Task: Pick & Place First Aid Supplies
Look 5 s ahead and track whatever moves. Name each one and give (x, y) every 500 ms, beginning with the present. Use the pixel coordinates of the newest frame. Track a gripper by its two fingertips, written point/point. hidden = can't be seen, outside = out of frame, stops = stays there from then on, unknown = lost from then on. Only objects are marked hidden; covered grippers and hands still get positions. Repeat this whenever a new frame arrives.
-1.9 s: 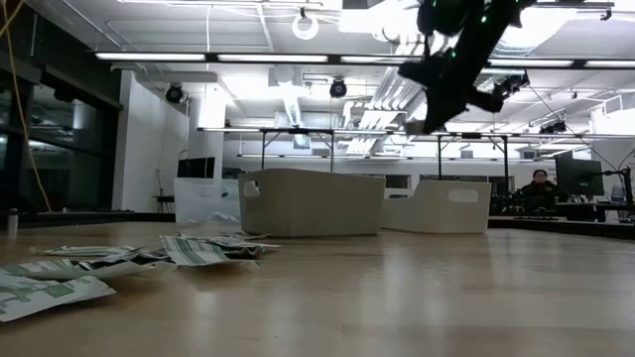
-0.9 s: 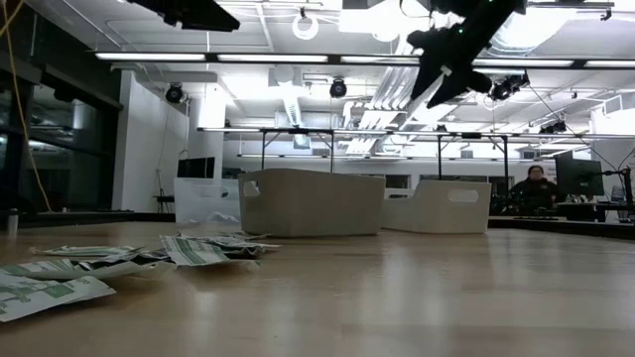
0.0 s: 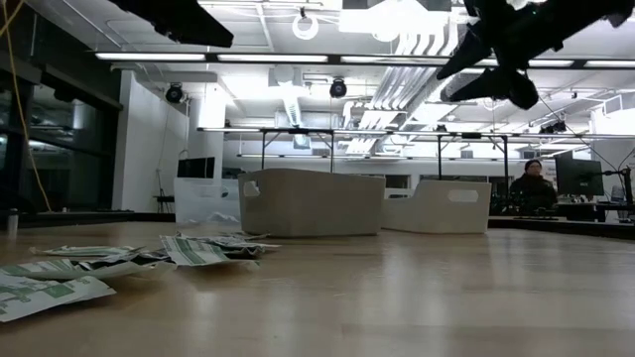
robot's left gripper: (231, 26)/(233, 20) (232, 24)/(232, 16) (223, 50)/(216, 42) (192, 133)/(185, 120) (189, 155)/(186, 142) (198, 187)/(199, 177) (210, 189)/(213, 177) (203, 201)/(207, 189) (215, 213)/(222, 208) (229, 214)/(235, 214) (220, 239)/(221, 247)
robot's right gripper: (437, 78)/(449, 97) (438, 90)/(447, 113) (452, 98)/(460, 123) (462, 85)/(466, 111) (478, 91)/(482, 115) (480, 98)/(484, 117) stops

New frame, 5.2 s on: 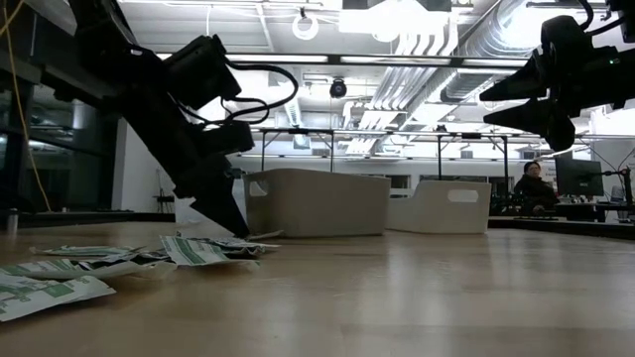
small white sachet: (259, 236) (256, 236) (228, 236) (233, 181) (250, 142) (290, 142) (310, 168) hidden hidden hidden hidden
white sachet with dark print: (202, 241) (202, 241) (192, 242) (184, 243) (179, 243) stops
robot's left gripper: (219, 243)/(220, 248) (213, 249)/(213, 250) (199, 239)/(198, 239) (195, 177)/(195, 177) (240, 114)/(240, 114) (280, 116)/(280, 116) (307, 142)/(307, 142) (305, 149)/(303, 154) (278, 121)/(280, 124) (212, 137)/(222, 123) (165, 190)/(175, 168)

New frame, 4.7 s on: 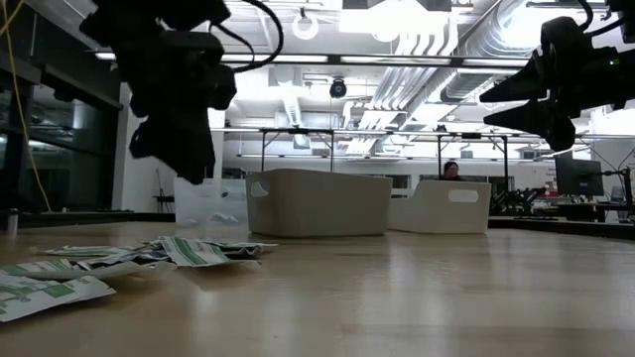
white sachet with dark print: (179, 243) (179, 243) (179, 243) (179, 243) (178, 243) (176, 244) (172, 244) (169, 243) (167, 243) (162, 243) (151, 242)
green and white packet: (48, 296) (48, 296) (48, 296) (48, 296) (48, 296) (44, 296) (31, 299) (26, 300) stops
robot's left gripper: (200, 159)/(212, 141) (143, 205)/(151, 184) (137, 221)/(149, 199) (159, 227)/(176, 208) (169, 239)/(188, 221) (150, 246)/(165, 228) (127, 249)/(138, 230) (112, 252)/(119, 232) (107, 258)/(111, 245) (106, 259)/(106, 258) (115, 242)/(115, 242)

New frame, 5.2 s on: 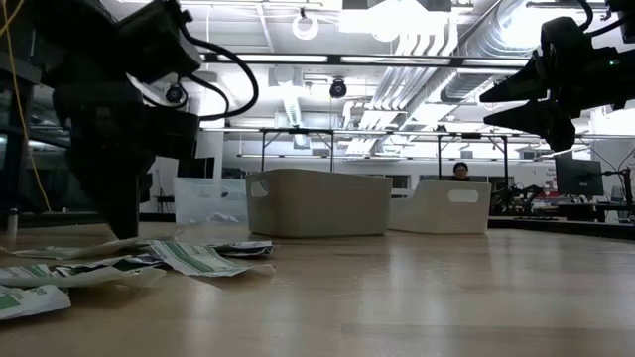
white sachet with dark print: (148, 240) (162, 208) (219, 128) (267, 105) (295, 137) hidden hidden hidden hidden hidden hidden
robot's left gripper: (129, 224)/(129, 224) (153, 165)/(153, 165) (193, 79)/(193, 79) (251, 76)/(251, 76) (282, 114)/(282, 114) (291, 153)/(291, 153) (284, 154)/(284, 154) (279, 160)/(289, 155) (277, 131)/(282, 126) (225, 129)/(219, 125) (160, 114)/(137, 112)

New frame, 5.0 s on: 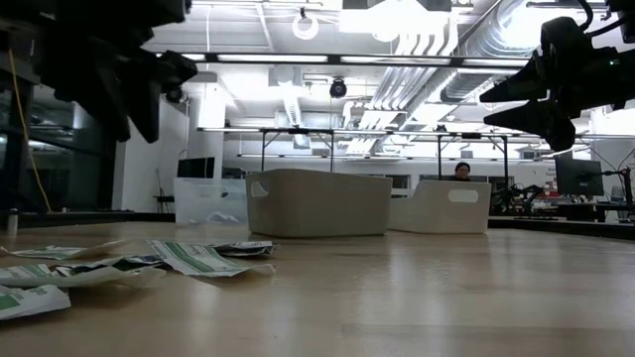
green and white packet: (63, 251) (63, 251) (63, 251) (63, 251) (63, 251) (65, 246) (68, 243) (77, 244) (87, 241) (84, 220) (128, 163)
green-striped white packet: (204, 260) (204, 260) (204, 260) (204, 260) (204, 260) (204, 260) (204, 260) (210, 260) (218, 261) stops
robot's left gripper: (160, 114)/(137, 112) (114, 106)/(78, 104) (96, 137)/(54, 135) (122, 163)/(75, 157) (157, 182)/(87, 182) (168, 199)/(101, 206) (175, 209)/(116, 223) (132, 256)/(96, 263) (116, 265)/(102, 267) (98, 230)/(98, 230) (161, 151)/(161, 151)

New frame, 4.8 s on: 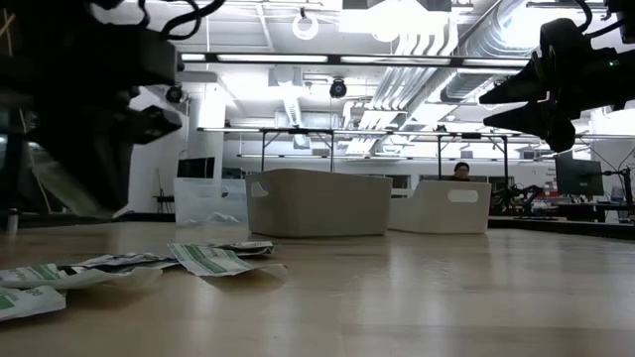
green and white packet: (79, 192) (201, 120) (278, 88) (304, 102) (302, 126) (300, 149) hidden hidden hidden hidden hidden
robot's left gripper: (122, 181)/(121, 181) (228, 111)/(228, 111) (300, 71)/(300, 71) (316, 84)/(316, 84) (326, 109)/(326, 109) (317, 128)/(317, 128) (300, 155)/(300, 155) (296, 160)/(303, 158) (314, 123)/(316, 119) (263, 133)/(257, 128) (222, 161)/(212, 159)

